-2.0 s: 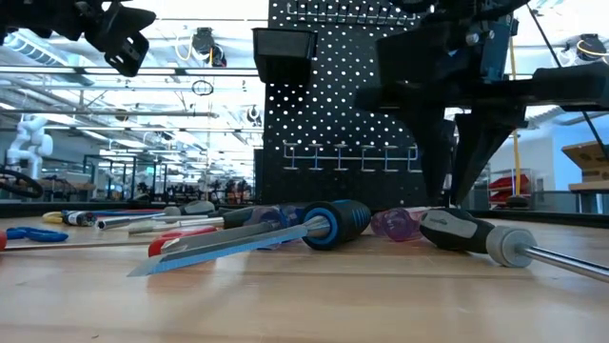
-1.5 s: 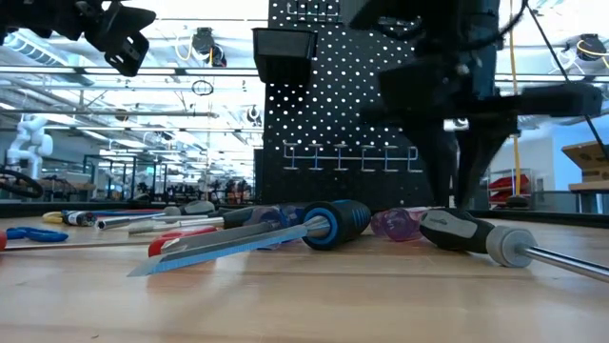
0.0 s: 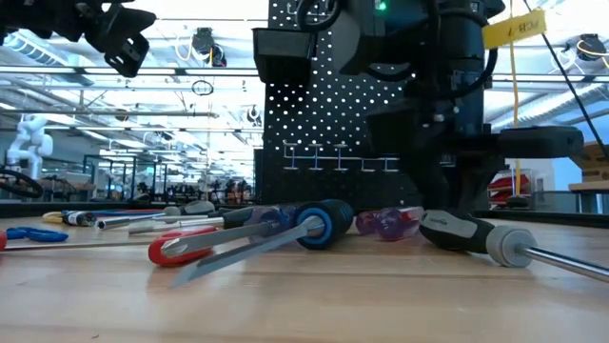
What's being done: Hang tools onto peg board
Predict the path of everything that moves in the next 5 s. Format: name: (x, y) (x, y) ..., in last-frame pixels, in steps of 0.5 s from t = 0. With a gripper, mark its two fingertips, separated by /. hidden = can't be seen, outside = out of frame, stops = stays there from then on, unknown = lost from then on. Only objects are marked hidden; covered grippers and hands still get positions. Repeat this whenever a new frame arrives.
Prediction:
small silver tool: hidden (493, 213) (308, 13) hidden hidden hidden hidden hidden hidden hidden hidden
robot's left gripper: (153, 16)/outside (152, 21)/(133, 0) (157, 21)/(139, 0) (158, 17)/outside (158, 18)/outside (158, 19)/outside (158, 19)/outside (165, 29)/(151, 10) (190, 96)/(183, 86) (230, 115)/(223, 107) (195, 160)/(187, 152)
robot's right gripper: (461, 245)/(449, 242) (483, 217)/(478, 216) outside outside (288, 9)/(302, 14) outside (303, 4)/(313, 25) (371, 145)/(376, 147) (328, 141)/(329, 138) (248, 137)/(255, 136) (236, 196)/(245, 190)

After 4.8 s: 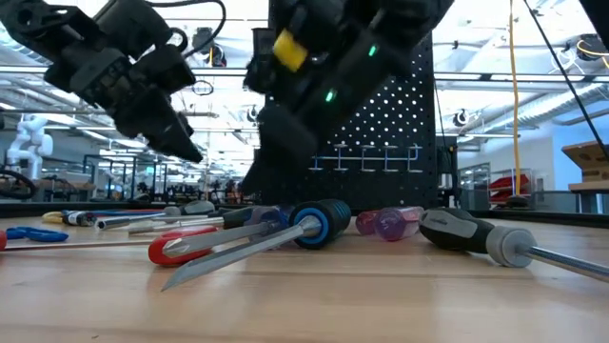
black-handled screwdriver: (226, 219) (226, 219) (225, 217) (228, 200) (236, 127) (244, 131) (250, 136) (251, 137) (250, 129) (201, 62) (179, 22)
robot's left gripper: (200, 158)/(191, 151) (191, 156)/(181, 147) (193, 151)/(182, 142) (201, 133)/(187, 127) (229, 71)/(217, 75) (264, 97)/(248, 105) (269, 138)/(255, 156) (268, 143)/(259, 154) (267, 143)/(262, 148) (247, 47)/(242, 43) outside
robot's right gripper: (241, 192)/(249, 188) (256, 213)/(264, 206) (258, 232)/(264, 225) (266, 203)/(270, 200) (269, 124)/(274, 129) (292, 144)/(297, 147) (288, 140)/(293, 143) (288, 140)/(293, 143) (302, 128)/(308, 135) (337, 59)/(344, 60) outside

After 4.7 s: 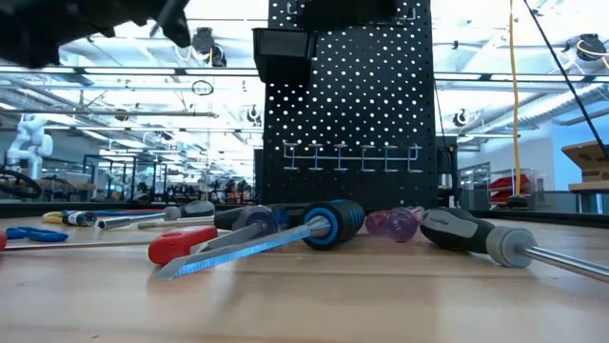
black-handled screwdriver: (169, 21) (185, 22) (204, 22) (222, 21) (230, 30) (228, 63) (228, 92) (244, 104) (256, 117) (260, 117) (262, 109)
robot's left gripper: outside outside outside outside outside (262, 56)/(260, 45) (249, 94)/(253, 87) (262, 101)/(265, 94) (275, 124)/(279, 118) (275, 118)/(280, 113) (268, 111)/(273, 106)
robot's right gripper: (290, 13)/(301, 23) outside outside outside outside outside outside outside outside outside outside

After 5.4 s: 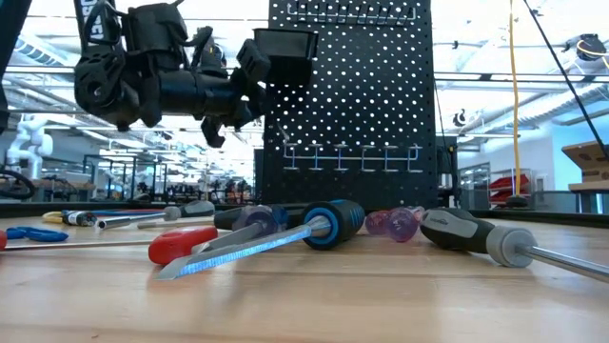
black-handled screwdriver: (264, 102) (267, 100) (256, 111) (249, 86) (292, 76) (311, 91) (292, 121) (304, 111) (307, 108) stops
robot's left gripper: (272, 104)/(277, 98) (276, 97)/(281, 91) (262, 112)/(268, 108) (263, 72)/(268, 70) (312, 65)/(316, 70) (329, 81)/(334, 86) (318, 106)/(322, 111) (328, 100)/(332, 106) (328, 96)/(332, 101) stops
robot's right gripper: outside outside outside (391, 64)/(391, 64) (383, 62)/(383, 62) (388, 74)/(388, 74) (358, 23)/(358, 23) (338, 24)/(333, 41) (324, 25)/(322, 42) (310, 24)/(311, 37) (308, 35)/(309, 41)

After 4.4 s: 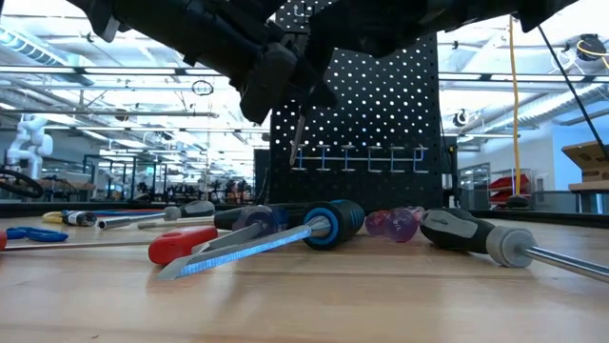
black-handled screwdriver: (308, 105) (308, 105) (312, 104) (333, 97) (350, 91) (338, 96) (324, 95) (324, 106) (318, 113) (312, 120) (308, 124)
robot's left gripper: (331, 92)/(334, 97) (330, 92)/(334, 97) (310, 104)/(315, 119) (244, 94)/(248, 103) (216, 24)/(221, 14) (219, 36)/(225, 29) (217, 53)/(222, 47) stops
robot's right gripper: (310, 23)/(311, 37) (309, 36)/(309, 42) (325, 47)/(328, 53) (373, 41)/(378, 50) (366, 59)/(370, 68) (347, 58)/(351, 67) (335, 55)/(340, 63) (329, 73)/(334, 80) (322, 78)/(328, 85) (308, 83)/(314, 88) (306, 81)/(317, 90)

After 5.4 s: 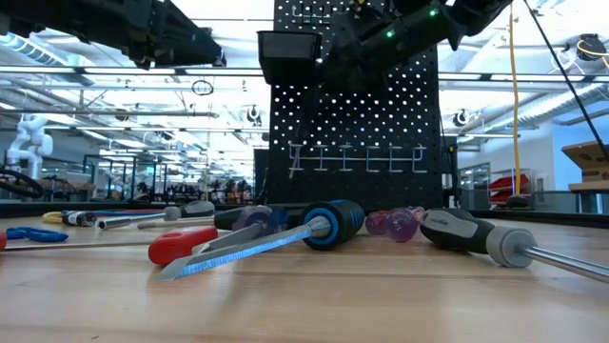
black-handled screwdriver: (305, 126) (296, 127) (291, 128) (291, 129) (293, 132) (295, 137) stops
robot's left gripper: (216, 56)/(220, 50) (215, 59)/(220, 53) (216, 56)/(220, 50) (215, 57)/(218, 52) (215, 57)/(218, 51) (215, 56)/(219, 51) (217, 56)/(218, 48) (198, 95)/(184, 74) (205, 165)/(191, 161) (208, 226)/(197, 231) (207, 225)/(204, 226)
robot's right gripper: (308, 81)/(318, 90) (327, 93)/(331, 97) (290, 98)/(290, 98) (267, 103)/(267, 103) (284, 113)/(284, 113) (278, 93)/(278, 93) (306, 108)/(306, 108) (323, 53)/(323, 53) (331, 19)/(328, 42) (338, 19)/(332, 56) (356, 57)/(351, 89)

